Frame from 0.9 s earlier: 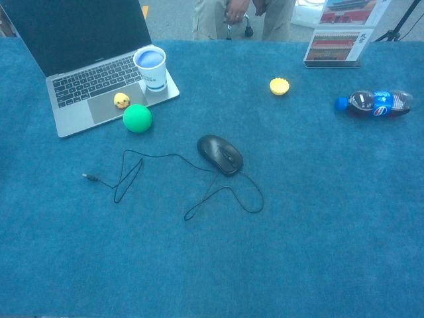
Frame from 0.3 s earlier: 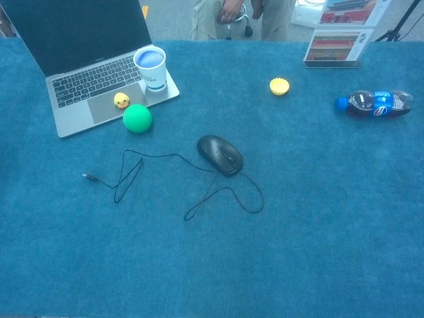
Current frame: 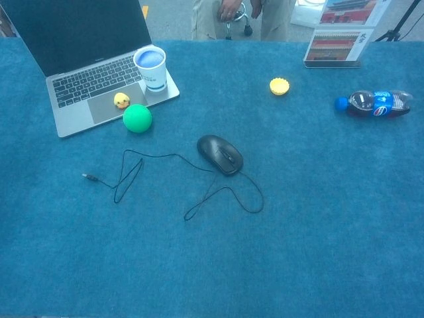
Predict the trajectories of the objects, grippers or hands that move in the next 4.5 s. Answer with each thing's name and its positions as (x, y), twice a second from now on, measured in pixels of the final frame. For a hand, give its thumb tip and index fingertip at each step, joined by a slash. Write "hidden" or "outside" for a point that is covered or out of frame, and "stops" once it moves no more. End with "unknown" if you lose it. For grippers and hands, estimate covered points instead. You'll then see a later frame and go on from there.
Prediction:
black USB plug of mouse cable: (91, 178) (91, 178) (91, 178) (91, 178) (91, 178) (91, 178) (91, 178) (91, 178) (89, 170) (72, 104)
robot hand: outside (32, 142)/(50, 112) (50, 166)/(66, 137) (65, 185)/(76, 164) (78, 188)/(86, 169) (83, 184)/(90, 171) (86, 183)/(91, 174) (88, 182)/(90, 176) (87, 172)/(88, 168) (70, 107)/(71, 102)
human hand on the left: (219, 15)/(229, 21) (213, 10)/(223, 15) (241, 10)/(242, 17) (251, 20)/(250, 27) (255, 20)/(253, 29) outside outside outside outside outside
human hand on the right: (258, 12)/(253, 18) (254, 11)/(249, 17) (250, 13)/(250, 19) (253, 22)/(251, 30) (256, 22)/(254, 31) (270, 12)/(269, 21) (281, 8)/(280, 15) stops

